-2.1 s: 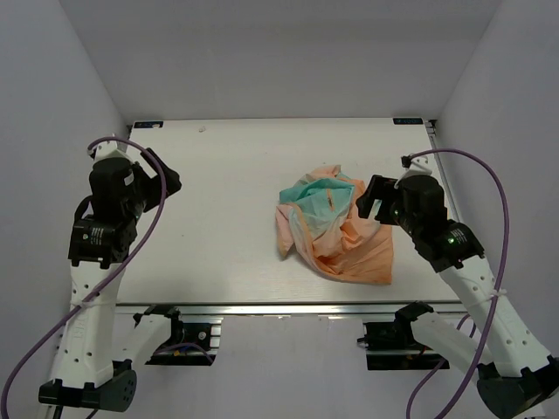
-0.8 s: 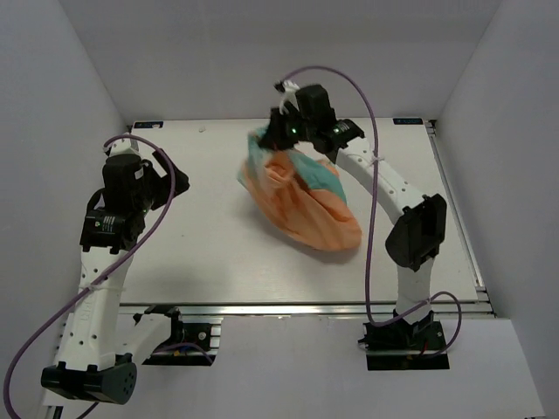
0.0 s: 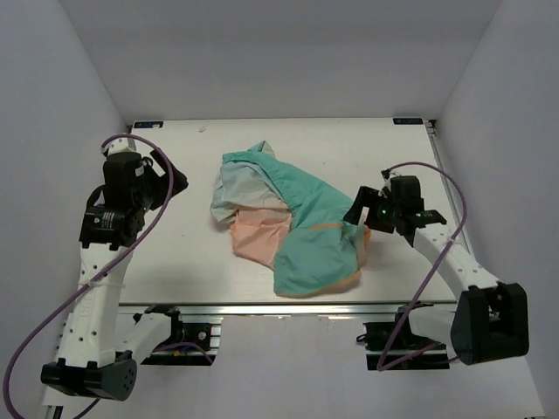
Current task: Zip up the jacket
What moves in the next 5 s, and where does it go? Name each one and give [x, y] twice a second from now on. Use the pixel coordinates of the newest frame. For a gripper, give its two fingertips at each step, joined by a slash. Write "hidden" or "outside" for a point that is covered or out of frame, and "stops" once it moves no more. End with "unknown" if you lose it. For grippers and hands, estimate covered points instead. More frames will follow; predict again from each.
orange and teal jacket: [291, 220] [292, 223] [292, 223] [294, 219] [278, 212] [251, 204] [248, 201] [247, 185] [241, 159] [233, 183] [267, 237]
robot's left gripper: [156, 194]/[183, 176] [193, 198]/[218, 188] [219, 172]/[244, 168] [246, 175]/[246, 175] [227, 154]/[227, 154] [207, 131]/[207, 131] [210, 136]/[210, 136] [202, 132]/[202, 132] [146, 99]/[146, 99] [77, 93]/[77, 93] [198, 156]/[221, 146]
robot's right gripper: [344, 217]/[366, 223] [326, 210]/[352, 205] [282, 220]/[306, 210] [310, 221]/[313, 220] [336, 188]/[341, 187] [301, 241]/[318, 232] [282, 285]/[296, 270] [295, 253]/[295, 253] [401, 143]/[401, 143] [476, 83]/[476, 83] [385, 115]/[385, 115]

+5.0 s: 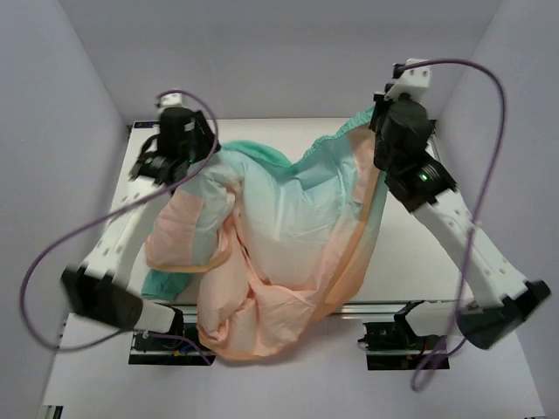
orange and teal jacket: [266, 237] [276, 237] [263, 237] [252, 238] [252, 241] [252, 240] [257, 241] [261, 243] [265, 244] [266, 242] [265, 228]
robot's left gripper: [194, 148]/[215, 139] [189, 177]/[215, 166] [182, 206]/[207, 192] [133, 214]/[152, 193] [131, 203]/[148, 184] [136, 195]/[149, 182] [145, 179]/[145, 179] [246, 136]/[252, 132] [239, 166]/[264, 154] [238, 264]/[264, 256] [215, 208]/[238, 196]
robot's right gripper: [388, 98]/[388, 98] [376, 149]/[376, 149] [347, 145]/[347, 145] [262, 126]/[262, 126] [281, 144]/[302, 149] [295, 168]/[317, 170] [302, 185]/[324, 185] [317, 202]/[341, 203] [314, 180]/[339, 180] [279, 164]/[297, 162] [322, 208]/[329, 209]

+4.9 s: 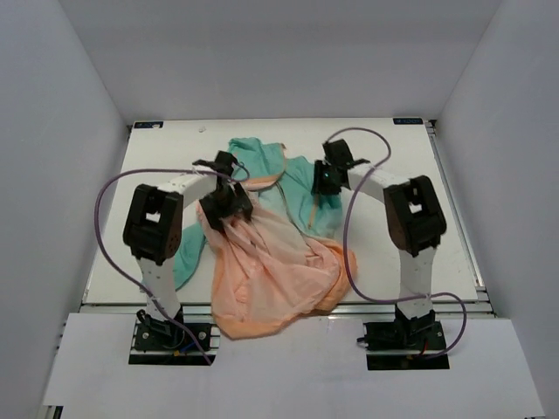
orange and teal jacket: [268, 240] [259, 198] [264, 203] [263, 203] [267, 206] [277, 216] stops
robot's left gripper: [223, 231]/[247, 219] [246, 153]/[267, 145] [233, 130]/[259, 124] [212, 225]/[238, 216] [218, 223]/[243, 214] [244, 165]/[267, 163] [219, 164]/[247, 160] [218, 237]/[243, 230] [219, 236]/[244, 228] [209, 244]/[235, 235] [218, 250]/[243, 242]
robot's right gripper: [312, 193]/[320, 194] [315, 273]/[325, 273] [313, 210]/[332, 210] [304, 165]/[321, 164] [317, 208]/[333, 209] [309, 254]/[329, 253] [328, 174]/[347, 178] [328, 173]/[330, 173] [333, 154]/[333, 154] [243, 188]/[266, 183] [287, 216]/[310, 211]

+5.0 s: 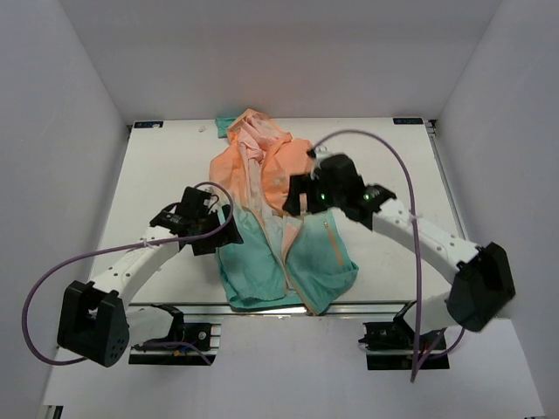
orange and teal jacket: [275, 216] [275, 216] [272, 190] [269, 186] [268, 186] [268, 186] [267, 186] [267, 186] stops
robot's left gripper: [216, 250]/[242, 241] [231, 249]/[251, 242] [233, 200]/[246, 196] [207, 212]/[233, 203] [205, 229]/[230, 218] [205, 232]/[231, 221] [205, 231]/[231, 221] [218, 230]/[244, 223] [262, 230]/[284, 224] [297, 228]/[297, 228] [301, 228]/[301, 228]
robot's right gripper: [284, 207]/[307, 202] [305, 254]/[328, 255] [300, 199]/[321, 203] [303, 207]/[325, 204] [302, 263]/[319, 252] [307, 260]/[322, 252] [307, 256]/[316, 252] [307, 253]/[307, 253] [303, 246]/[303, 246] [297, 248]/[297, 248] [293, 254]/[302, 251]

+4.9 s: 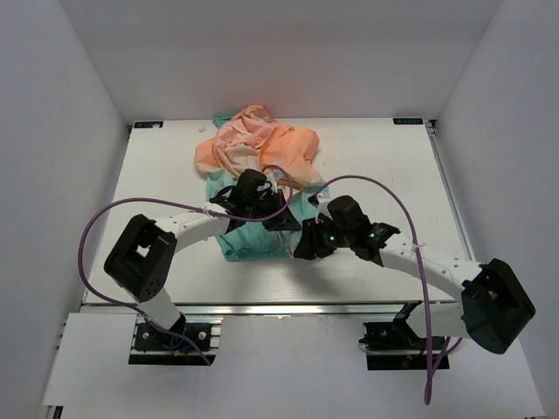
robot's left gripper: [301, 227]/[301, 227] [303, 227]/[303, 227] [305, 229]/[305, 229] [305, 230]/[305, 230] [304, 230]/[304, 230] [305, 229]/[305, 229] [300, 233]/[311, 230] [300, 244]/[308, 242] [305, 261]/[312, 260] [284, 258]/[297, 256] [266, 247]/[280, 245]
robot's right gripper: [294, 254]/[302, 251] [292, 255]/[299, 253] [289, 252]/[297, 250] [288, 253]/[297, 250] [290, 257]/[297, 254] [294, 255]/[294, 255] [296, 252]/[296, 252] [299, 251]/[299, 251] [302, 242]/[302, 242] [306, 236]/[306, 236] [319, 241]/[319, 241]

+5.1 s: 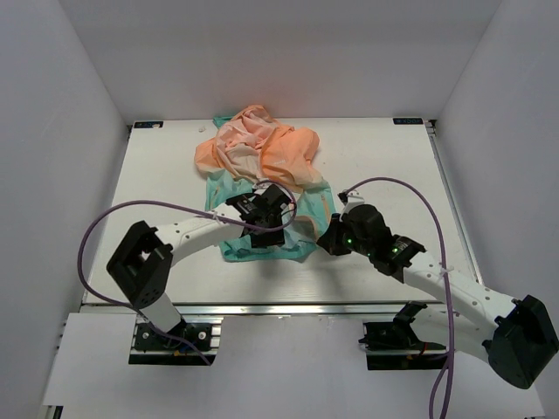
robot's left gripper: [266, 245]/[280, 243] [265, 238]/[276, 237] [265, 243]/[274, 243] [264, 245]/[274, 245] [269, 245]/[271, 245] [262, 239]/[264, 239] [238, 220]/[240, 220] [232, 230]/[234, 230] [233, 235]/[235, 234] [231, 231]/[234, 230] [241, 235]/[241, 235]
robot's right gripper: [319, 241]/[319, 241] [324, 240]/[324, 240] [325, 240]/[325, 240] [326, 242]/[326, 242] [328, 243]/[328, 243] [335, 245]/[335, 245] [349, 243]/[349, 243] [361, 243]/[361, 243] [364, 243]/[364, 243] [366, 246]/[366, 246] [354, 241]/[354, 241]

